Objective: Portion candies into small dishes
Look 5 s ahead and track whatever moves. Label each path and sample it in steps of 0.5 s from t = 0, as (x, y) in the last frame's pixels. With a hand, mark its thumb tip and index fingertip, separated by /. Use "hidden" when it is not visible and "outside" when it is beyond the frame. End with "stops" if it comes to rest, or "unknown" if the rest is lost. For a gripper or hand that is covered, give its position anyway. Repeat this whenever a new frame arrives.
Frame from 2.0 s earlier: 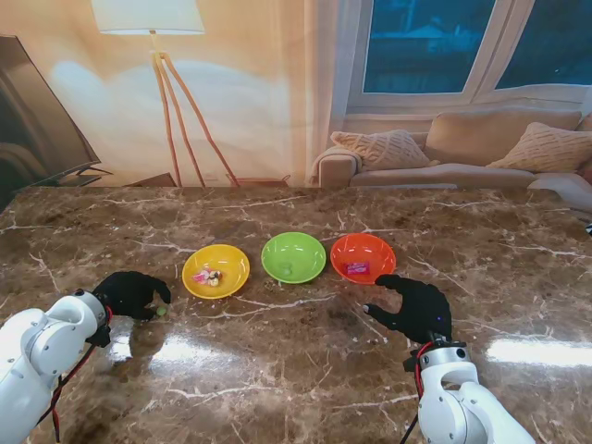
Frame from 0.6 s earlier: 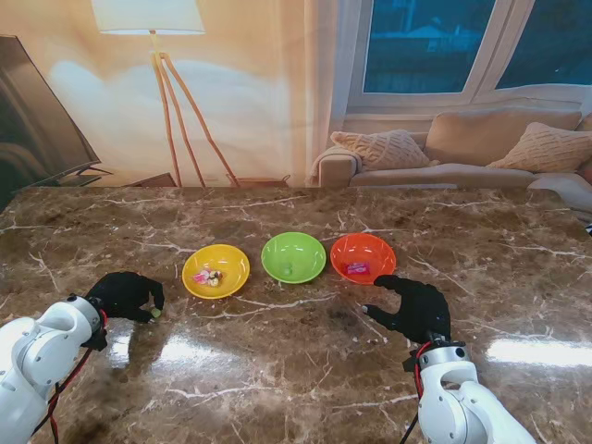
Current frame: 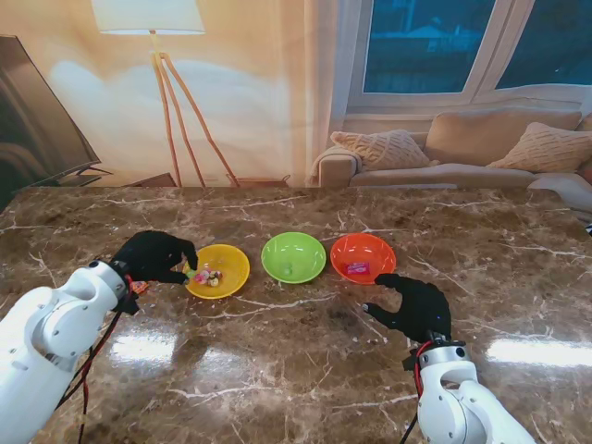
round green candy: (191, 273) (249, 249) (285, 248) (295, 259) (295, 266) stops
left robot hand: (187, 281)/(194, 268) (246, 255)/(253, 244) (280, 250)/(287, 240) (282, 246)/(290, 233) (227, 245)/(234, 231) (155, 256)/(167, 244) (125, 271)/(148, 261) (119, 287)/(148, 276) (122, 294)/(147, 282) (127, 292)/(143, 279) (132, 290)/(138, 277)
right robot hand: (363, 306)/(375, 280) (370, 302)/(382, 276) (377, 301)/(390, 276) (379, 302)/(391, 277) (377, 302)/(389, 276) (371, 302)/(383, 276) (366, 302)/(378, 276) (364, 303)/(375, 277) (362, 304)/(373, 277) stops

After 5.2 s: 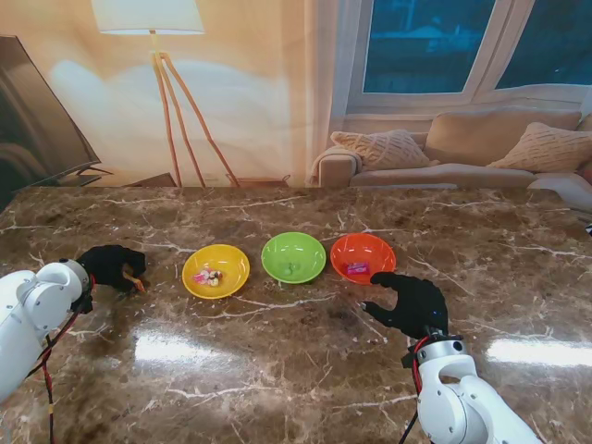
orange wrapped candy: (134, 281) (136, 284) (139, 280) (179, 249) (261, 241) (307, 241) (327, 237) (344, 236) (354, 239) (354, 258) (354, 261)
left robot hand: (134, 289)/(137, 276) (134, 290)/(136, 278) (138, 286)/(138, 275) (178, 254)/(175, 243) (263, 248)/(259, 235) (306, 249)/(303, 236) (328, 246)/(325, 233) (346, 245)/(342, 232) (356, 246)/(356, 235) (363, 240)/(366, 225) (339, 233)/(339, 211)
right robot hand: (361, 305)/(370, 280) (360, 305)/(370, 281) (361, 304)/(371, 280) (368, 302)/(376, 278) (379, 302)/(388, 278) (383, 301)/(393, 277) (384, 301)/(395, 277) (390, 302)/(400, 277) stops

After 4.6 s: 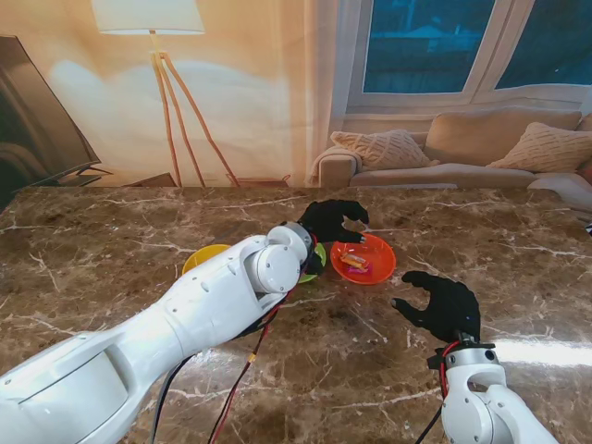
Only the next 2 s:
left robot hand: (364, 239)/(367, 223) (335, 232)/(334, 209) (287, 262)/(287, 234) (264, 297)/(263, 263) (259, 308)/(259, 273)
right robot hand: (392, 302)/(402, 277) (388, 302)/(399, 277) (378, 301)/(388, 275) (361, 305)/(370, 276) (346, 309)/(352, 270)

